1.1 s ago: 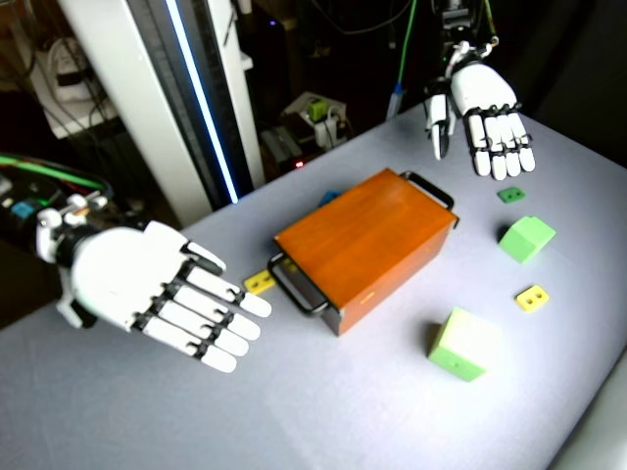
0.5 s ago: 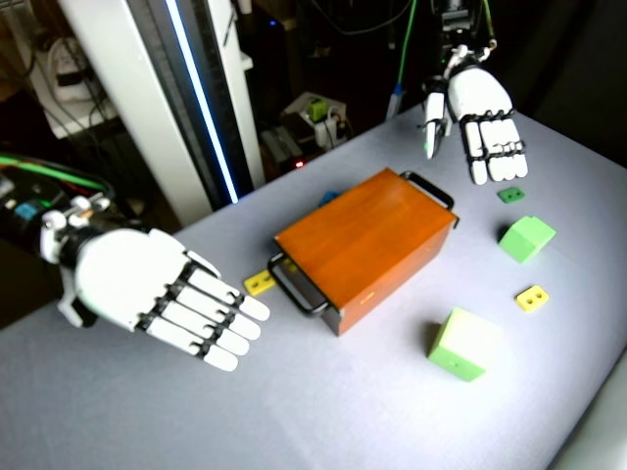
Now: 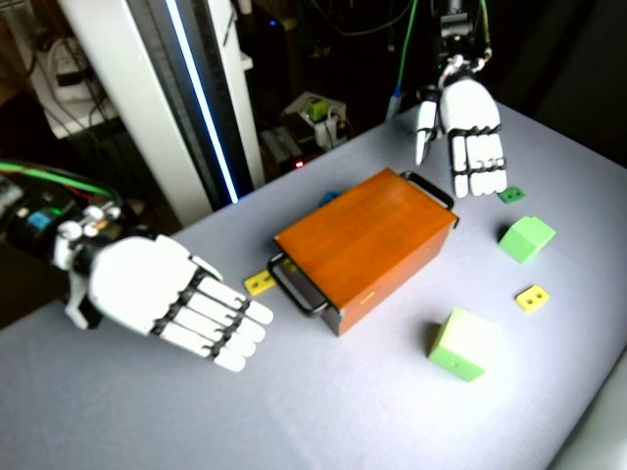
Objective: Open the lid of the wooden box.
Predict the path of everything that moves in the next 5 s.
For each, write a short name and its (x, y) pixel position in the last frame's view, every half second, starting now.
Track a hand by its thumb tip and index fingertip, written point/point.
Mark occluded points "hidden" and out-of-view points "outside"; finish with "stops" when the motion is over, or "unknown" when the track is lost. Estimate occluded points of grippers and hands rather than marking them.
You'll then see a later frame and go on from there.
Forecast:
wooden box lid: (365, 240) (365, 240) (365, 240) (365, 240) (365, 240) (369, 234) (381, 235) (411, 265) (440, 309) stops
left robot hand: (220, 279)/(270, 317) (234, 276)/(285, 308) (249, 278)/(298, 303) (255, 278)/(304, 301) (257, 277)/(305, 300) (249, 271)/(305, 296) (245, 266)/(311, 289) (246, 267)/(321, 288) (243, 267)/(330, 287) (227, 250)/(317, 262) (205, 225)/(285, 231)
right robot hand: (418, 163)/(460, 195) (404, 164)/(443, 198) (396, 167)/(432, 197) (393, 169)/(425, 195) (394, 169)/(424, 195) (394, 161)/(424, 185) (403, 158)/(436, 173) (418, 162)/(458, 171) (431, 161)/(484, 173) (439, 148)/(504, 147) (448, 126)/(523, 107)

